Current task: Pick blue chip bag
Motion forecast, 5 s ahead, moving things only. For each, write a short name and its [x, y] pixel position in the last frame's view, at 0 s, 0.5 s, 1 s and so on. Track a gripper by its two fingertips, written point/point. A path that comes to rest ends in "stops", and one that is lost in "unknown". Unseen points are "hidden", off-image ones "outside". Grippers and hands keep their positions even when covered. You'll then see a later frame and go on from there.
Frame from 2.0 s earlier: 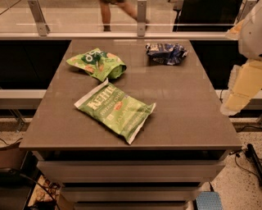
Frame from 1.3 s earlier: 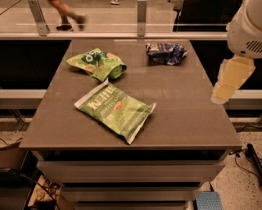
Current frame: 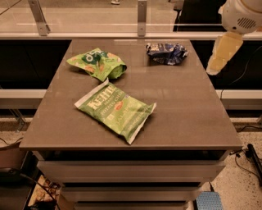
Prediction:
robot gripper with yellow fingers: [212, 72]/[215, 53] [206, 70]/[210, 52] [201, 68]/[204, 50] [196, 67]/[198, 50] [192, 69]/[194, 51] [189, 70]/[192, 52] [184, 71]/[187, 53] [179, 72]/[182, 55] [174, 73]/[177, 56] [170, 73]/[174, 56] [167, 73]/[170, 57]

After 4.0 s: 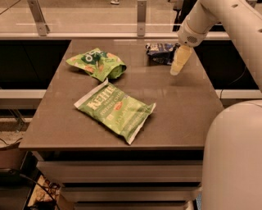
robot gripper with yellow fingers: [174, 73]/[177, 56] [170, 73]/[174, 56] [167, 73]/[170, 57] [164, 72]/[168, 56] [162, 71]/[166, 55] [161, 68]/[165, 54] [163, 62]/[165, 55] [163, 59]/[165, 55] stops

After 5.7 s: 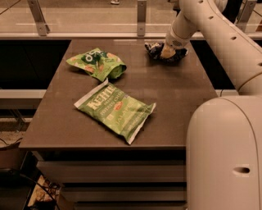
robot gripper with yellow fingers: [163, 59]/[165, 55] [163, 59]/[165, 55] [163, 59]/[165, 55] [163, 59]/[165, 55] [163, 59]/[165, 55] [163, 59]/[165, 55] [163, 59]/[165, 55] [163, 59]/[165, 55] [163, 60]/[165, 55] [161, 66]/[164, 55] [160, 71]/[164, 54]

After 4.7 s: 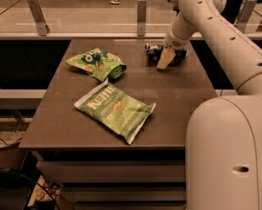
robot gripper with yellow fingers: [160, 68]/[164, 55] [160, 71]/[164, 54] [161, 67]/[164, 55] [162, 62]/[164, 56] [163, 59]/[164, 56] stops

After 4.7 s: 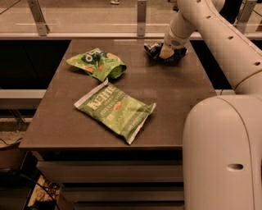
robot gripper with yellow fingers: [163, 59]/[164, 56] [163, 59]/[164, 56] [162, 60]/[164, 56] [162, 64]/[164, 55] [160, 73]/[164, 55] [161, 70]/[164, 52] [162, 67]/[165, 50] [161, 66]/[164, 50] [162, 61]/[164, 52] [163, 58]/[164, 53] [163, 57]/[164, 54]

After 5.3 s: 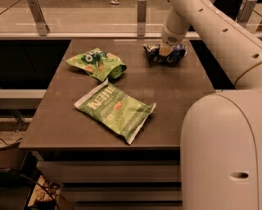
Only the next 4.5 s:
robot gripper with yellow fingers: [163, 57]/[163, 54] [162, 57]/[163, 54] [162, 57]/[163, 54] [161, 63]/[163, 53] [160, 68]/[163, 53] [161, 70]/[165, 52] [165, 67]/[169, 50] [169, 66]/[173, 50] [172, 64]/[176, 51] [174, 64]/[179, 51]

